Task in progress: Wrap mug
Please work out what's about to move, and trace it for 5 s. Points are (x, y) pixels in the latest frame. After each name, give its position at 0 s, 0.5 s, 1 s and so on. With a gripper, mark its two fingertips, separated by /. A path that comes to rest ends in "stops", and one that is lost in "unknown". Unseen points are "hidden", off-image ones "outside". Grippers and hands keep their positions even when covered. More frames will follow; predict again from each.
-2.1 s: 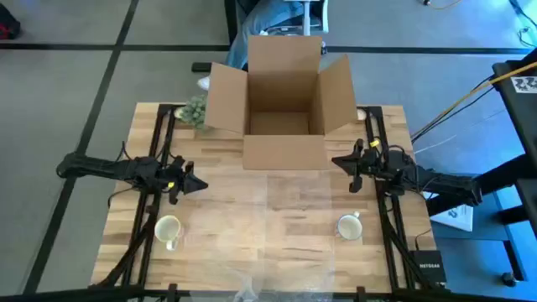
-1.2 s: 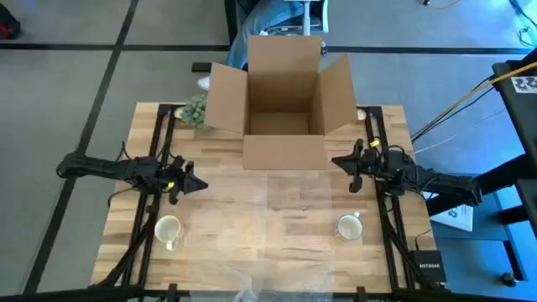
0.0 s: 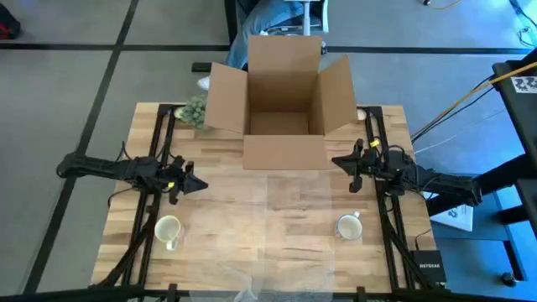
white mug: (169, 231) (169, 231) (169, 231) (169, 231) (169, 231) (169, 231) (169, 231) (169, 231) (168, 230) (175, 227) (215, 220)
left gripper: (207, 186)/(207, 185) (208, 185)/(208, 183) (209, 180)/(209, 178) (197, 168)/(197, 166) (176, 175)/(177, 171) (161, 201)/(165, 195) (159, 220)/(170, 215) (156, 231)/(169, 226) (159, 231)/(166, 229) (169, 225)/(173, 223) (207, 217)/(211, 214)

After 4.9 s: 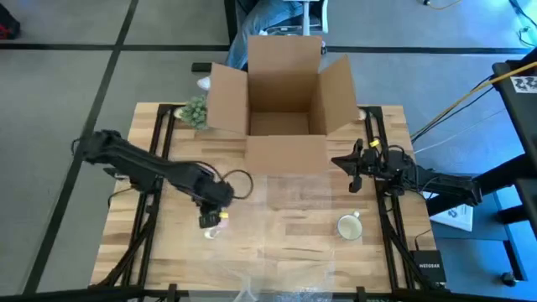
open cardboard box: (284, 108) (284, 109) (285, 109) (285, 109) (285, 109) (283, 110) (276, 114) stops
left gripper: (207, 217)/(211, 215) (207, 216)/(212, 213) (207, 215)/(214, 211) (203, 208)/(213, 199) (197, 193)/(204, 175) (200, 196)/(206, 180) stops
right gripper: (331, 159)/(331, 161) (331, 159)/(331, 161) (331, 159)/(331, 161) (331, 159)/(331, 161) (334, 157)/(334, 158) (325, 174)/(325, 176) (278, 228)/(278, 230) (264, 268)/(266, 271) (264, 298)/(269, 300) (256, 289)/(260, 300) (253, 275)/(254, 294)

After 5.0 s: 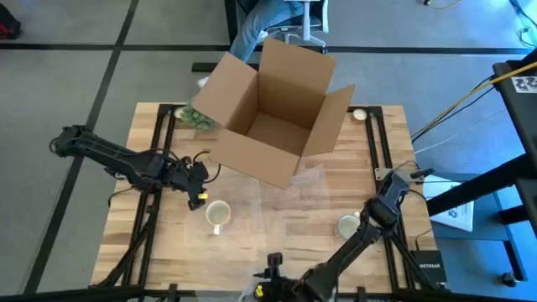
white mug: (218, 215) (218, 215) (218, 215) (218, 215) (218, 215) (219, 219) (219, 221) (220, 223) (223, 225) (225, 226) (228, 226)
clear bubble wrap sheet: (227, 234) (220, 226) (220, 213) (225, 211) (225, 212) (227, 217) (229, 218) (230, 220) (231, 221) stops
left gripper: (202, 197)/(208, 181) (202, 187)/(202, 175) (198, 180)/(197, 170) (211, 199)/(211, 189) (217, 208)/(218, 200) (215, 206)/(216, 202) (213, 207)/(214, 203) (211, 211)/(213, 206) (216, 215)/(217, 211) (216, 216)/(218, 211) (220, 218)/(221, 214)
right gripper: (253, 275)/(254, 294) (228, 240)/(230, 248) (218, 197)/(219, 200) (217, 199)/(218, 202) (217, 200)/(218, 203) (223, 194)/(227, 208) (235, 213)/(237, 229) (237, 224)/(242, 239) (233, 225)/(237, 236) stops

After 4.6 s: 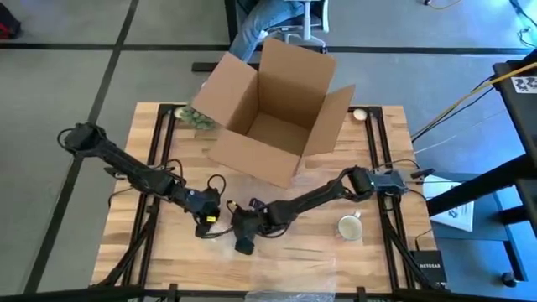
white mug: (225, 226) (229, 227) (233, 227) (237, 229) (236, 232) (236, 236) (237, 239) (237, 240) (237, 245) stops
clear bubble wrap sheet: (232, 221) (234, 223) (237, 224) (239, 226) (240, 229) (240, 231) (240, 232) (240, 233) (240, 237) stops
left gripper: (216, 216)/(218, 211) (220, 219)/(222, 215) (224, 222)/(226, 218) (227, 225)/(229, 221) (228, 227)/(229, 224) (228, 230)/(230, 226) (230, 231)/(232, 227) (231, 232)/(232, 228) (233, 239)/(236, 232) (233, 244)/(237, 235) (221, 236)/(223, 226)
right gripper: (233, 222)/(236, 229) (237, 223)/(239, 233) (240, 224)/(243, 237) (243, 226)/(246, 241) (245, 229)/(248, 244) (246, 233)/(250, 248) (243, 231)/(246, 240) (239, 231)/(241, 239) (241, 230)/(243, 240) (242, 229)/(245, 243) (238, 235)/(239, 248)

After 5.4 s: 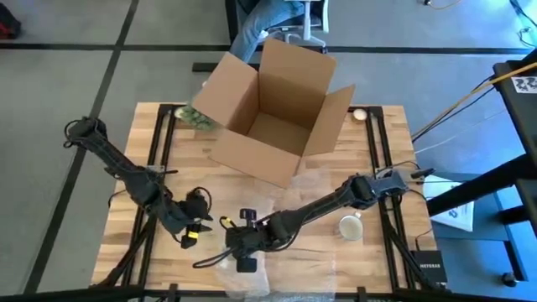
left gripper: (211, 230)/(212, 219) (226, 242)/(227, 231) (229, 246)/(232, 235) (231, 247)/(234, 237) (231, 247)/(234, 237) (231, 247)/(234, 237) (227, 248)/(230, 238) (232, 244)/(233, 234) (236, 248)/(237, 237) stops
right gripper: (234, 239)/(235, 252) (235, 240)/(236, 252) (237, 239)/(238, 250) (239, 237)/(240, 253) (249, 245)/(250, 262) (242, 245)/(244, 258) (237, 246)/(238, 254) (237, 247)/(237, 253) (237, 247)/(238, 253) (237, 229)/(239, 242) (237, 232)/(239, 243)

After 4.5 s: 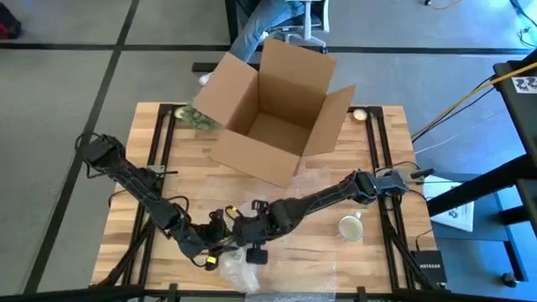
right gripper: (237, 229)/(239, 242) (237, 232)/(239, 243) (237, 235)/(240, 244) (238, 237)/(240, 244) (238, 236)/(241, 244) (238, 232)/(241, 245) (240, 241)/(244, 255) (238, 241)/(241, 249) (237, 242)/(239, 249) (237, 241)/(238, 247) (234, 232)/(235, 243)

